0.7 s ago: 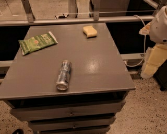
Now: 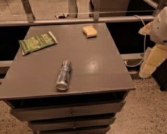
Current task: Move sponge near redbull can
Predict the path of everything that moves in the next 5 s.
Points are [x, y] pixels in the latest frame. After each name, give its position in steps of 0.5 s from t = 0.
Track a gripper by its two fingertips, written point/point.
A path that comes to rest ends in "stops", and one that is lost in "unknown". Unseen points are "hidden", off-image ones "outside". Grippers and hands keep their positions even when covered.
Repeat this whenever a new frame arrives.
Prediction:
robot gripper: [141, 76]/[139, 32] [130, 67]/[131, 29] [119, 59]/[123, 25] [108, 51]/[116, 23] [98, 45]/[109, 21] [89, 41]/[105, 21] [85, 39]/[102, 22] [81, 39]/[98, 22] [82, 38]/[96, 24] [86, 37]/[94, 27] [88, 35]/[92, 29]

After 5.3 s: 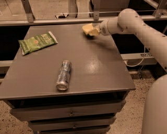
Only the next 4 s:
yellow sponge: [89, 30] [89, 32] [89, 43] [90, 51] [87, 57] [85, 61] [83, 61] [82, 62] [83, 63]
robot gripper: [88, 33]/[91, 29] [90, 36]/[92, 31] [94, 47]/[95, 41] [96, 55]/[95, 47] [95, 60]/[93, 52] [93, 64]/[90, 55] [92, 66]/[87, 53] [94, 69]/[86, 50] [101, 73]/[88, 44]

